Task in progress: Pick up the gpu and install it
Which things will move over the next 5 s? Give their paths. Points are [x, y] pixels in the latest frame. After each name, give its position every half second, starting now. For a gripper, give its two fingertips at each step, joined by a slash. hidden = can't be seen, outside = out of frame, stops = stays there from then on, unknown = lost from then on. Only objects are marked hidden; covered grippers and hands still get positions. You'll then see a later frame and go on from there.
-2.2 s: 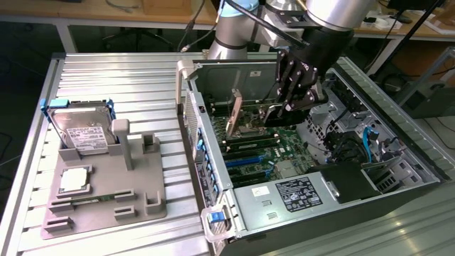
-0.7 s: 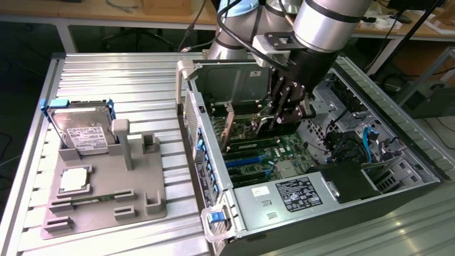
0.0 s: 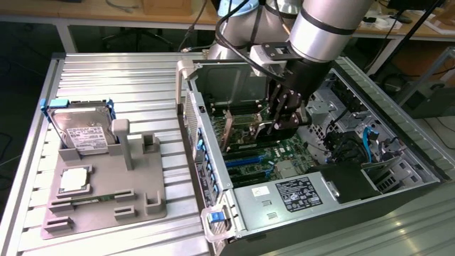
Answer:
graphics card: [259, 132] [257, 134] [256, 137] [254, 139] [251, 143] [248, 148] [246, 151] stops
gripper: [269, 123]/[273, 130] [268, 126]/[271, 133] [267, 129]/[269, 135] [264, 132]/[267, 138] [262, 135]/[265, 142] [260, 139]/[263, 145] [256, 143]/[258, 150] [250, 148]/[252, 154] stops

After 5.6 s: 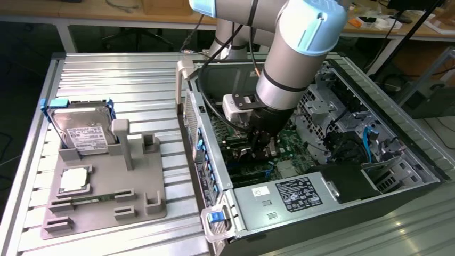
gripper: [247, 151]/[250, 158] [247, 151]/[250, 158] [247, 151]/[250, 158] [246, 148]/[251, 160] [248, 141]/[254, 155] [250, 138]/[256, 152] [250, 139]/[255, 150] [252, 145]/[253, 146] stops

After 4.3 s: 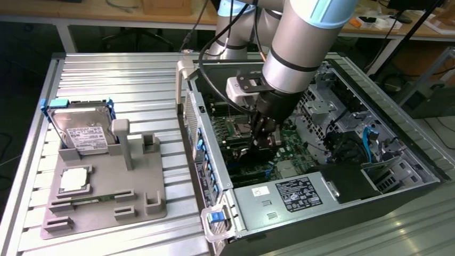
gripper: [253, 145]/[253, 145] [253, 145]/[253, 146] [253, 146]/[253, 146] [253, 146]/[253, 146] [253, 146]/[253, 146] [251, 146]/[251, 146] [244, 145]/[245, 146] [244, 146]/[244, 146] [244, 144]/[245, 144] [244, 142]/[244, 142] [238, 142]/[238, 143]

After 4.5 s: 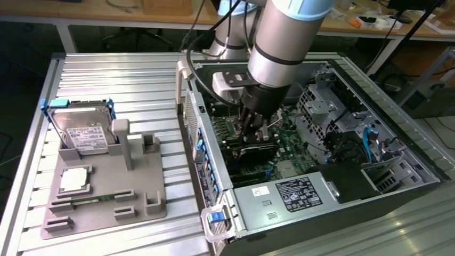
gripper: [244, 142]/[244, 142] [238, 142]/[238, 143] [235, 142]/[235, 142] [233, 140]/[233, 140] [227, 139]/[227, 139] [224, 140]/[224, 140] [223, 140]/[223, 140] [223, 140]/[223, 141] [219, 141]/[219, 141] [213, 142]/[213, 142] [213, 141]/[213, 141]

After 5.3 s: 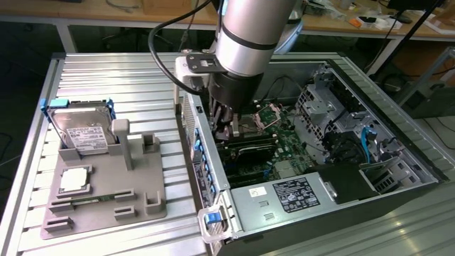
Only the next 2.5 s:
gripper: [214, 140]/[214, 140] [213, 140]/[213, 140] [213, 139]/[213, 140] [212, 141]/[212, 141] [214, 142]/[214, 142] [224, 140]/[224, 140]

